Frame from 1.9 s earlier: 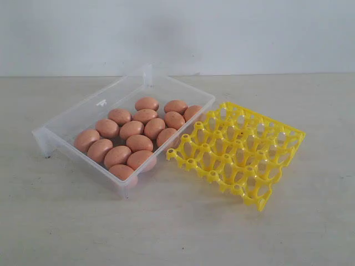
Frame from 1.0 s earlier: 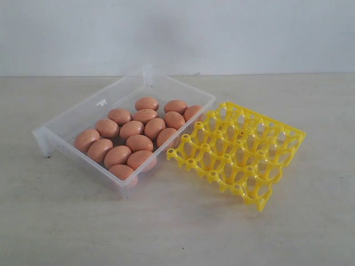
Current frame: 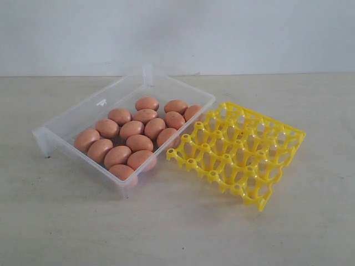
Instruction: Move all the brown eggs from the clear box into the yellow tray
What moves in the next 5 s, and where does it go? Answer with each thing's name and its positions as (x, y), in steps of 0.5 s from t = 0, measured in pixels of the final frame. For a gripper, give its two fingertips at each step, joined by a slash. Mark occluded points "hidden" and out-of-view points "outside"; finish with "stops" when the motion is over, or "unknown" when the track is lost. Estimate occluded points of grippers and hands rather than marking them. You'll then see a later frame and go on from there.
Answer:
brown egg: (139, 144) (139, 144) (139, 144) (139, 144) (139, 144) (140, 144) (142, 144) (143, 144) hidden hidden (251, 47)
robot's right gripper: outside outside outside (294, 65)/(294, 64) (151, 123)/(151, 123) (126, 140)/(139, 119) (133, 151)/(142, 129) (135, 153)/(143, 135) (115, 96)/(134, 83) (191, 71)/(219, 68) (242, 31)/(258, 35)

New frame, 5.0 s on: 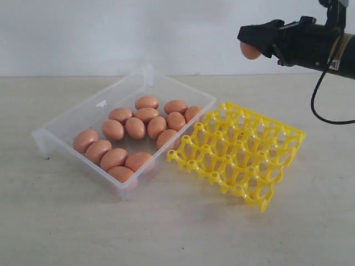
brown egg: (251, 47) (241, 75) (229, 93) (226, 101) (226, 104) (225, 109) stops
robot's right gripper: (242, 31)/(258, 35) (230, 70)/(241, 68) (213, 95)/(227, 86) (216, 100)/(231, 92) (217, 107)/(231, 100) (212, 105)/(228, 96) (236, 84)/(236, 84) (194, 52)/(194, 52) (146, 97)/(146, 97) (125, 144)/(129, 134) (114, 145)/(121, 116)

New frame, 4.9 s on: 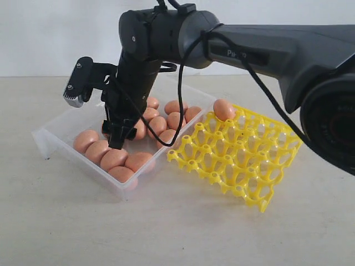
brown egg: (140, 162) (141, 162) (141, 162) hidden hidden (146, 147) (142, 121) (166, 94) (278, 74) (266, 94) (254, 114)
robot's right gripper: (114, 144)/(122, 116) (117, 158)/(125, 130) (134, 164)/(142, 139) (138, 162)/(148, 139) (134, 156)/(144, 134) (134, 160)/(144, 142) (102, 125)/(122, 115) (131, 92)/(153, 88) (262, 55)/(290, 55) (249, 35)/(265, 40) (243, 100)/(254, 103)

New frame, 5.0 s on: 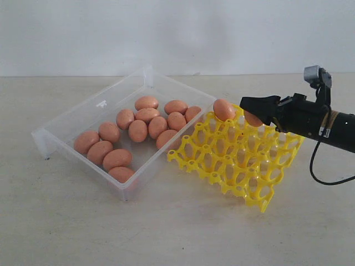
brown egg: (254, 114) (247, 114) (240, 114) (243, 117) stops
robot's right gripper: (243, 100)/(254, 103) (233, 94)/(245, 94) (228, 104)/(243, 103) (228, 106)/(244, 103) (226, 97)/(242, 94) (182, 58)/(188, 55) (154, 52)/(154, 52) (160, 101)/(160, 101) (120, 134)/(132, 126) (120, 155)/(140, 141) (113, 172)/(132, 155)

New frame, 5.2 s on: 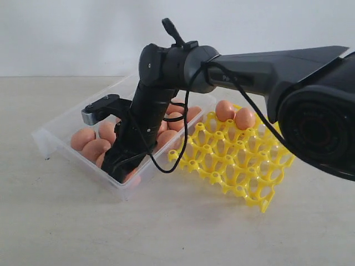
brown egg: (127, 176) (131, 172) (136, 142) (125, 85) (111, 67) (235, 81) (274, 112) (272, 117) (271, 115) (268, 117) (266, 119)
brown egg: (109, 161) (111, 158) (116, 161) (135, 171) stops
brown egg: (97, 150) (95, 150) (99, 152) (116, 164) stops
brown egg: (83, 139) (82, 139) (86, 142) (106, 149) stops
robot's right gripper: (113, 183)/(131, 165) (118, 180)/(133, 166) (121, 151)/(138, 138) (108, 84)/(132, 76) (87, 50)/(116, 46) (236, 7)/(252, 15) (261, 99)/(277, 99) (260, 112)/(277, 108) (259, 108)/(276, 104) (254, 114)/(270, 109) (254, 117)/(270, 111)

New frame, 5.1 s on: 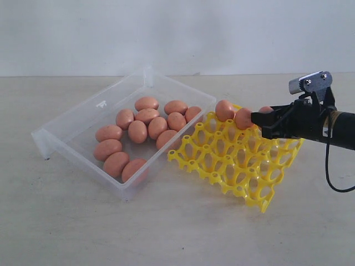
brown egg: (266, 120) (265, 121) (265, 127) stops
brown egg: (116, 164) (116, 164) (116, 164) (116, 164) (116, 164) (116, 164) (116, 165) (110, 163) (106, 162) (103, 160) (111, 155)
brown egg: (108, 150) (108, 150) (108, 150) (108, 150) (108, 150) (108, 150) (108, 150) (109, 148) hidden hidden (104, 141)
robot's right gripper: (254, 117)/(270, 111) (253, 118)/(268, 112) (252, 99)/(272, 94) (212, 61)/(212, 61) (166, 57)/(166, 57) (94, 139)/(112, 131) (93, 143)/(124, 143) (94, 158)/(124, 161) (88, 162)/(118, 164) (88, 155)/(114, 157) (98, 149)/(122, 147)

